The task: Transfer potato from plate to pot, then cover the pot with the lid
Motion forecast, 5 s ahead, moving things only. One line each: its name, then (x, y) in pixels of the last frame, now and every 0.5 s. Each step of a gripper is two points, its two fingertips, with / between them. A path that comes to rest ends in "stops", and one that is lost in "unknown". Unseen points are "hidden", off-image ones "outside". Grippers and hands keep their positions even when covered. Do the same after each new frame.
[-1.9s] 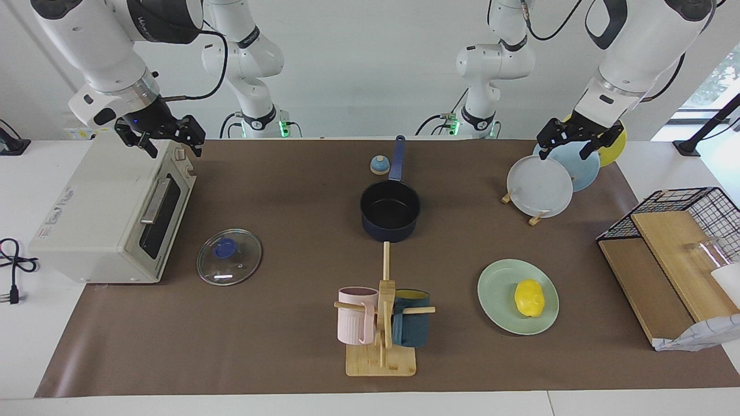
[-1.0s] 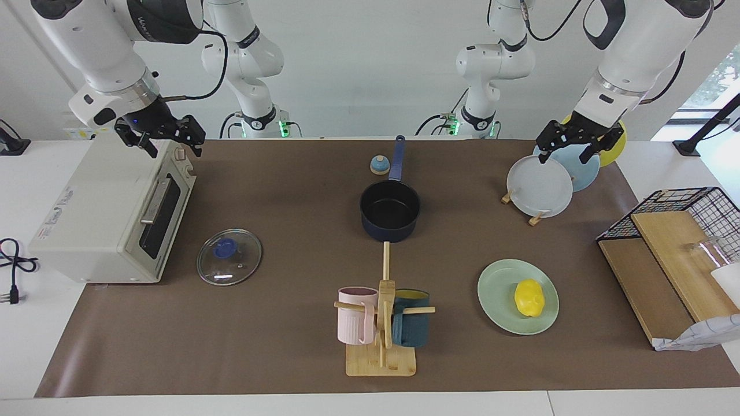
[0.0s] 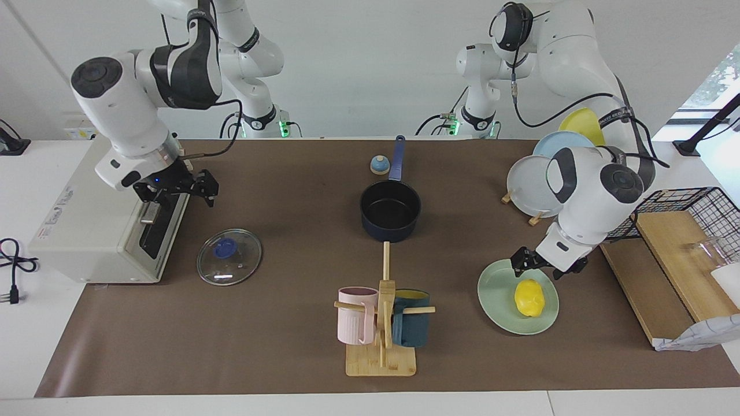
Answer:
yellow potato: (530, 298) (530, 298) (530, 299) (530, 300) (529, 291) (497, 241) (423, 203) (400, 204) (392, 209) stops
glass lid with blue knob: (229, 257) (229, 257) (229, 257) (229, 257) (229, 257) (229, 257) (228, 258) (228, 258) (228, 252) (239, 233) (300, 210)
robot's left gripper: (520, 274)/(556, 275) (517, 293)/(552, 294) (513, 295)/(547, 296) (513, 296)/(546, 298) (519, 299)/(542, 300) (484, 240)/(508, 238) (408, 203)/(430, 200) (388, 207)/(408, 204) (379, 211)/(398, 208) (378, 212)/(407, 207) (454, 194)/(488, 189)
robot's right gripper: (170, 208)/(210, 205) (187, 246)/(224, 242) (201, 253)/(235, 248) (204, 256)/(238, 250) (207, 255)/(240, 248) (208, 255)/(239, 248) (212, 255)/(237, 250) (213, 255)/(236, 250) (212, 249)/(236, 244) (224, 230)/(248, 223) (279, 206)/(304, 202)

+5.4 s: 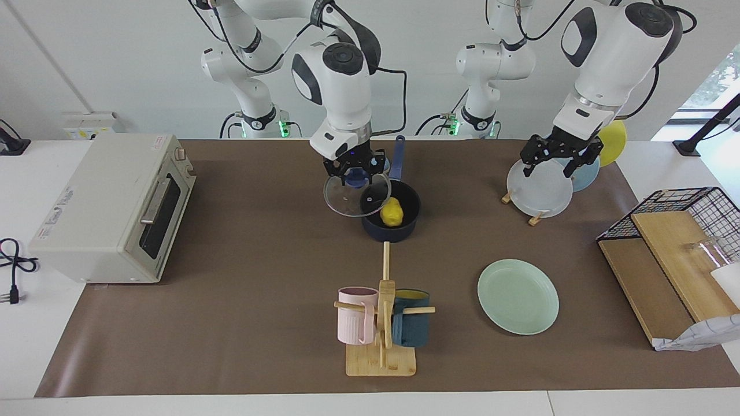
glass lid with blue knob: (357, 191) (382, 191) (389, 195) (389, 198) stops
robot's left gripper: (529, 174)/(566, 174) (533, 147)/(571, 147) (529, 151)/(567, 151) (528, 151)/(566, 151) (531, 152)/(568, 151) (536, 152)/(574, 151) stops
robot's right gripper: (344, 184)/(368, 183) (378, 182)/(400, 181) (379, 190)/(401, 189) (378, 193)/(400, 192) (379, 194)/(400, 193) (380, 197)/(399, 197) (384, 199)/(398, 198) stops

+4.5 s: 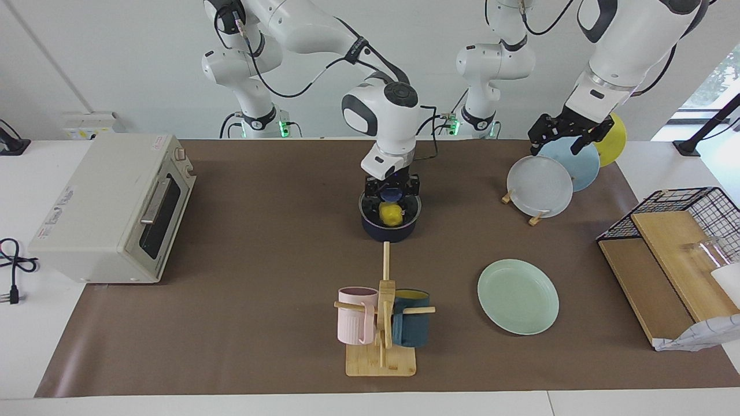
robot's right gripper: (383, 204)/(397, 204) (383, 204)/(397, 204) (382, 204)/(396, 204) (381, 203)/(396, 203) (381, 203)/(396, 203) (382, 203)/(397, 203) (375, 202)/(403, 202) (370, 202)/(402, 203) (308, 185)/(346, 188) (217, 160)/(258, 163) (164, 165)/(207, 165)

